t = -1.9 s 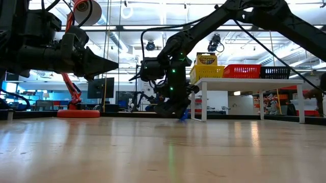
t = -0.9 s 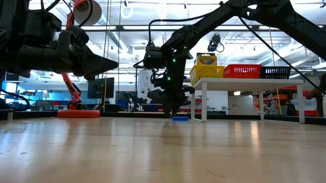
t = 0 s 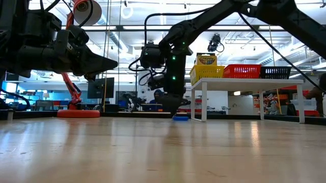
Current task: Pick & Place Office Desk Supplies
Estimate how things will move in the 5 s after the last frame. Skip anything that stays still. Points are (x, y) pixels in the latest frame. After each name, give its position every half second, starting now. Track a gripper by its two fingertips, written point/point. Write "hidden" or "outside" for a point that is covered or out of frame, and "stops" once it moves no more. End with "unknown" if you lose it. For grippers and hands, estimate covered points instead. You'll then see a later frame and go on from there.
small blue item with loop: (180, 118) (180, 118) (180, 118) (181, 118) (180, 118) (179, 118) (179, 118) (179, 118) (178, 95) (177, 78) hidden
robot's right gripper: (172, 115)/(174, 111) (173, 114)/(170, 109) (176, 114)/(172, 110) (173, 115)/(173, 115) (171, 114)/(171, 114) (165, 98)/(164, 97) (175, 115)/(171, 109) (175, 120)/(172, 117) (166, 108)/(166, 108) (181, 52)/(181, 52) (240, 43)/(240, 43)

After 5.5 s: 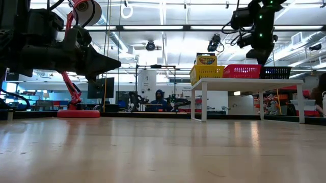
robot's left gripper: (121, 65)/(121, 64) (117, 55)/(117, 55) (111, 39)/(111, 39) (101, 36)/(101, 36) (92, 34)/(92, 34) (90, 41)/(90, 41) (92, 45)/(92, 45) (93, 52)/(93, 52) stops
robot's right gripper: (261, 67)/(262, 67) (261, 62)/(264, 58) (240, 46)/(240, 46) (219, 47)/(219, 47) (241, 46)/(241, 46) (250, 53)/(250, 53) (249, 55)/(249, 55) (248, 57)/(248, 58) stops

